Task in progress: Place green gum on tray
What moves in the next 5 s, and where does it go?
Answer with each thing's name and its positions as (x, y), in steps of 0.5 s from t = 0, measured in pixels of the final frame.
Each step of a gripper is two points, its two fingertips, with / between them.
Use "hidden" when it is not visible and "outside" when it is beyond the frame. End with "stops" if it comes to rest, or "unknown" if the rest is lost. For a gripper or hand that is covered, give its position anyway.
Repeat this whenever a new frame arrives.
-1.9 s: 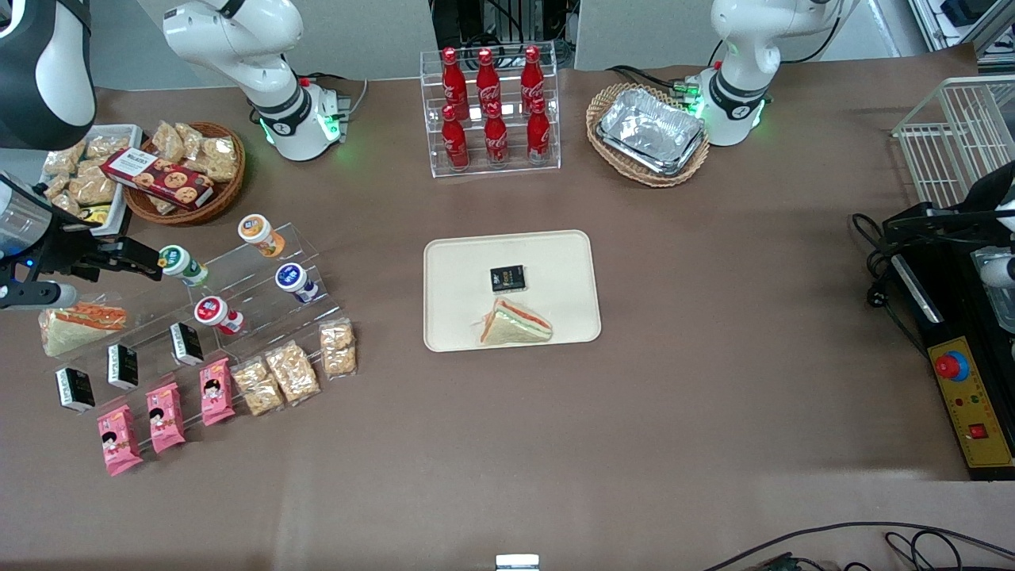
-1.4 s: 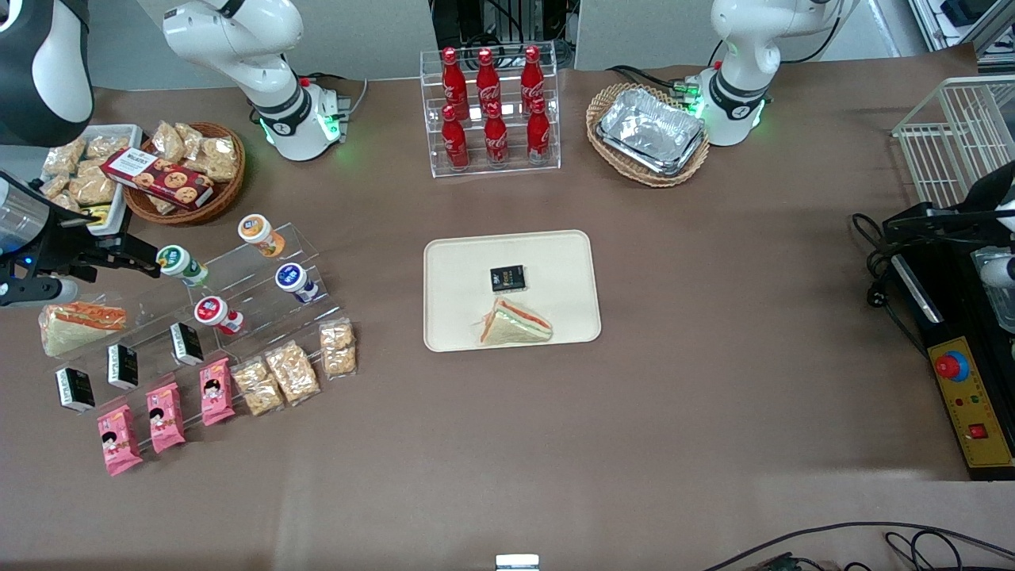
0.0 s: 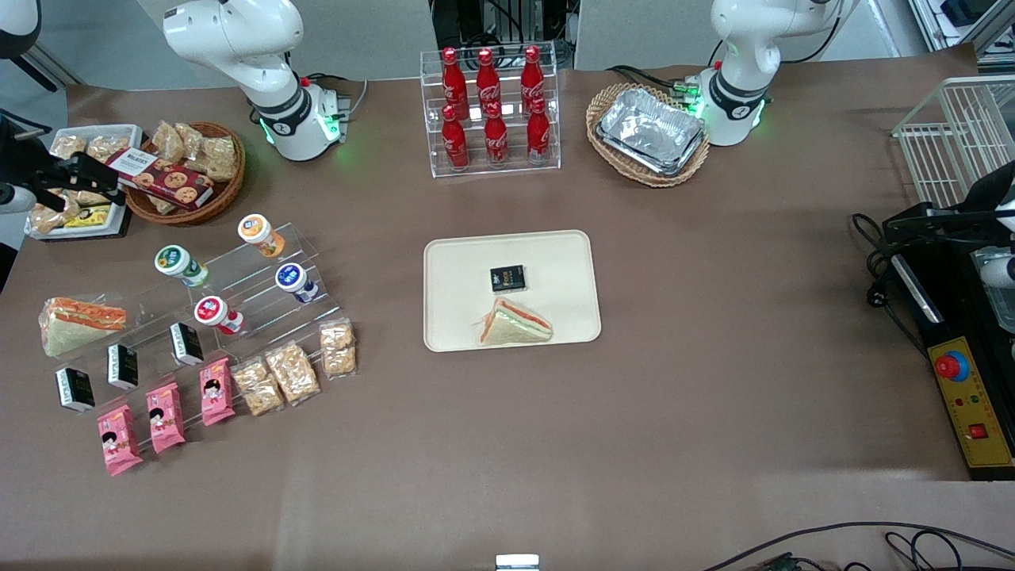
green-lidded gum bottle: (181, 265) (181, 265) (181, 265) (181, 265) (181, 265) (181, 265) (179, 264) (163, 258) (147, 252) (170, 241) (276, 221)
gripper: (68, 208)/(123, 201) (86, 218)/(139, 212) (124, 244)/(173, 238) (131, 255)/(178, 251) (142, 265)/(188, 261) (147, 266)/(192, 263) (155, 266)/(192, 264) (161, 266)/(189, 265) (149, 266)/(179, 265) (122, 234)/(156, 231) (241, 199)/(274, 201)

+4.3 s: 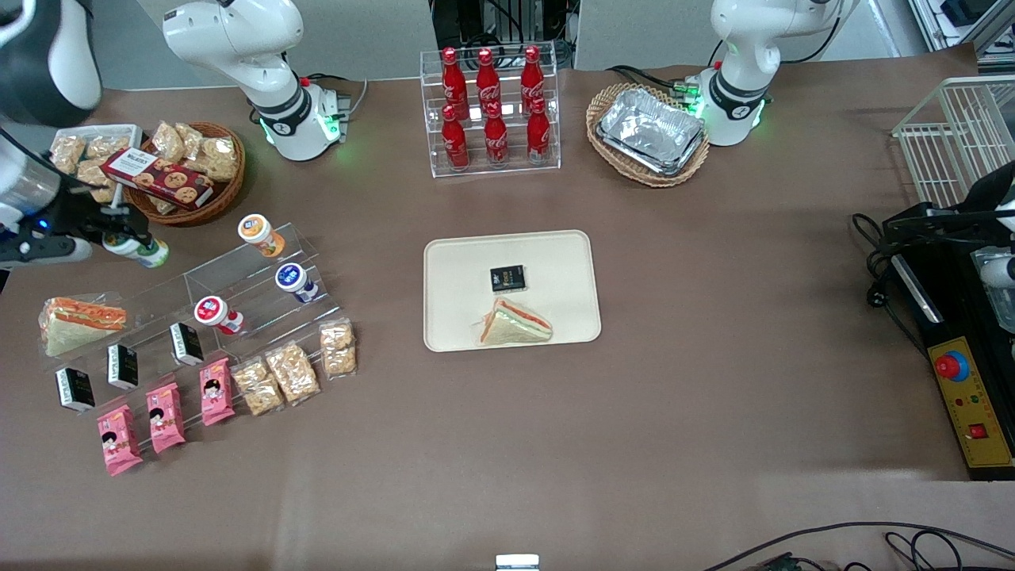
green-lidded gum bottle: (136, 247) (242, 227) (347, 209) (420, 239) (435, 253) (442, 260) (448, 262) stops
gripper: (116, 244)/(149, 241) (194, 210)/(229, 210) (328, 196)/(359, 202) (403, 227)/(430, 235) (420, 244)/(444, 251) (425, 252)/(449, 259) (434, 253)/(457, 260) (438, 252)/(461, 260) stops

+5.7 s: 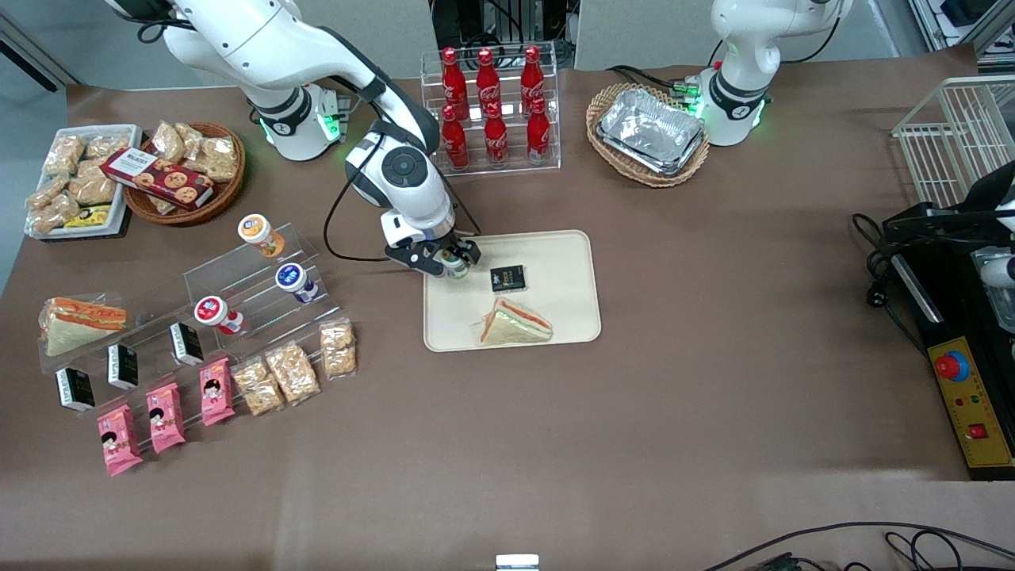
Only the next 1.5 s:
gripper: (435, 251)/(470, 264) (433, 255)/(468, 269) (390, 239)/(434, 253) (280, 254)/(332, 259)

